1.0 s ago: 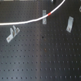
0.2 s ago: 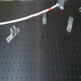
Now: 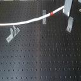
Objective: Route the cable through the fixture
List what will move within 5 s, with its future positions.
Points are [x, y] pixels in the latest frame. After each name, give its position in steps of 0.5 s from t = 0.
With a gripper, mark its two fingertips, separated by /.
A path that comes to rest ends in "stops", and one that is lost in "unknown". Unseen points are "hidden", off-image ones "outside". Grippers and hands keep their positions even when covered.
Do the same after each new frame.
white cable with red band: [36, 19] [44, 20] [44, 18] [43, 17] [47, 16] [48, 18] [46, 19] [44, 20] [44, 21] [43, 23] [42, 24]
robot gripper: [80, 2]/[80, 1] [74, 6]/[75, 5] [65, 5]/[66, 3] [64, 6]/[64, 4] [70, 6]/[71, 5] [70, 9]/[71, 7] [67, 13]/[68, 11] [65, 17]/[65, 15] [66, 17]/[66, 16] [66, 19]/[67, 17] [66, 20]/[66, 18]

